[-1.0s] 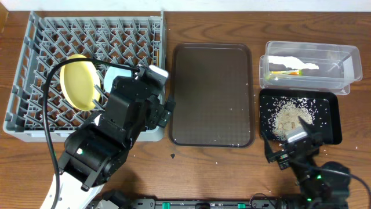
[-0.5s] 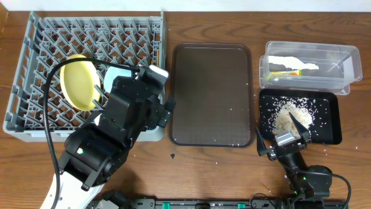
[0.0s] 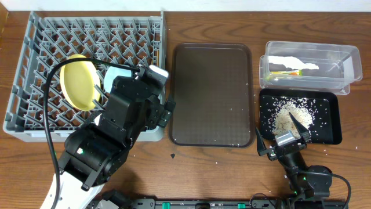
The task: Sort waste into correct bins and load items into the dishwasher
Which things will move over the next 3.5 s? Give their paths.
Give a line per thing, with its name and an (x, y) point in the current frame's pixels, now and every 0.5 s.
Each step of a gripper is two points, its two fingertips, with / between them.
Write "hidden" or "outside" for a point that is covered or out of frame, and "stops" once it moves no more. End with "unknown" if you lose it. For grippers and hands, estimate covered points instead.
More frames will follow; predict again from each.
robot's left gripper: (135, 79)/(168, 96) (109, 77)/(146, 87) (86, 99)/(122, 99) (91, 113)/(125, 111) (99, 120)/(130, 118) stops

